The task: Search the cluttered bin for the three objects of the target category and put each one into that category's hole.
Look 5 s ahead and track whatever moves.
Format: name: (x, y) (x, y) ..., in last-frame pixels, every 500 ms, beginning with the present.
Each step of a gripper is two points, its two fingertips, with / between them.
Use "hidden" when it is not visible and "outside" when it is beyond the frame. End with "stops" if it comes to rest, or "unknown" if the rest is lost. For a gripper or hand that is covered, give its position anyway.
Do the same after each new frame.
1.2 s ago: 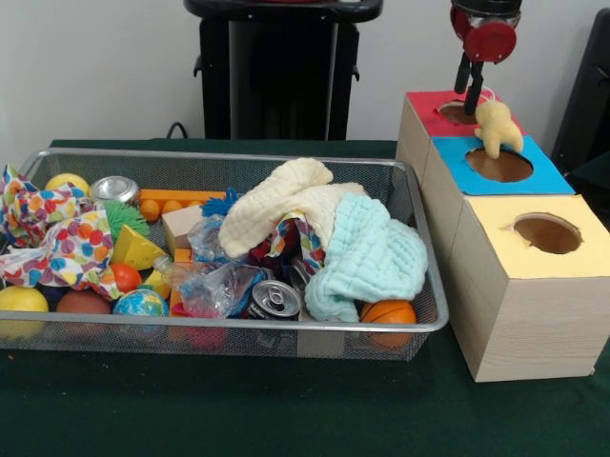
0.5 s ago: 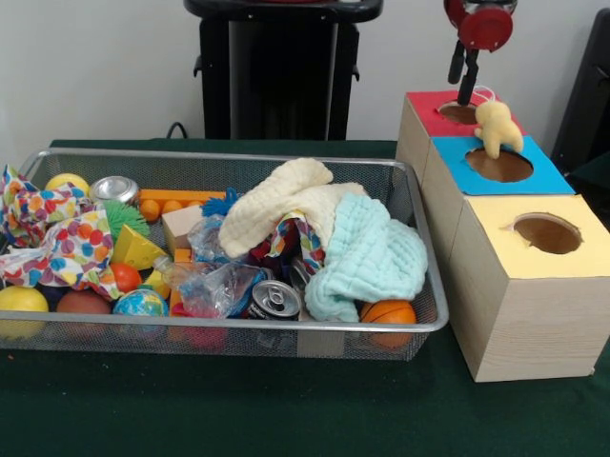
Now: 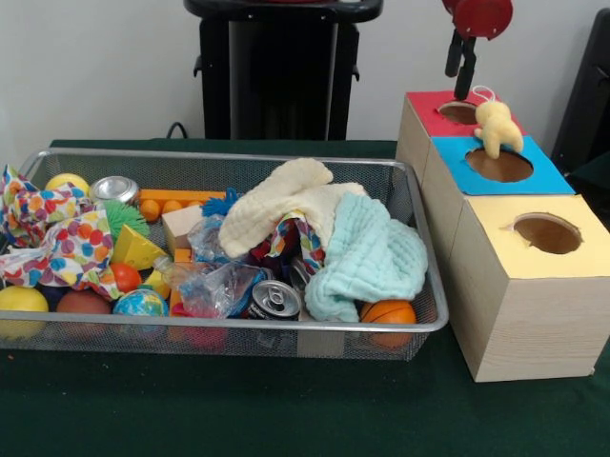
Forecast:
gripper: (457, 91)/(448, 74) (475, 117)/(463, 100) (511, 139)/(494, 122) (541, 148)/(521, 129) (535, 169)/(517, 150) (527, 192)/(509, 174) (518, 194)/(503, 176) (529, 182)/(514, 163) (541, 178)/(526, 160) (535, 176)/(521, 159) (526, 174)/(513, 158)

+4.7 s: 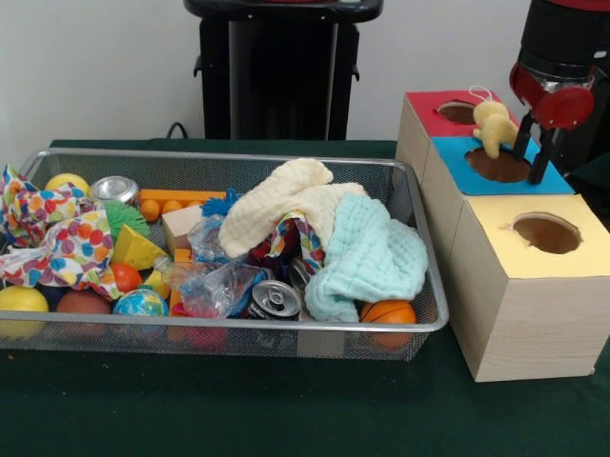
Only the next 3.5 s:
yellow plush toy: (495, 127) (489, 125) (481, 123) (474, 121) stops
gripper: (530, 175)/(516, 158) (522, 174)/(510, 158) (509, 171)/(499, 156) (504, 163)/(495, 149) (503, 160)/(495, 146) (507, 159)/(498, 146) (523, 153)/(512, 140) (528, 140)/(516, 127)

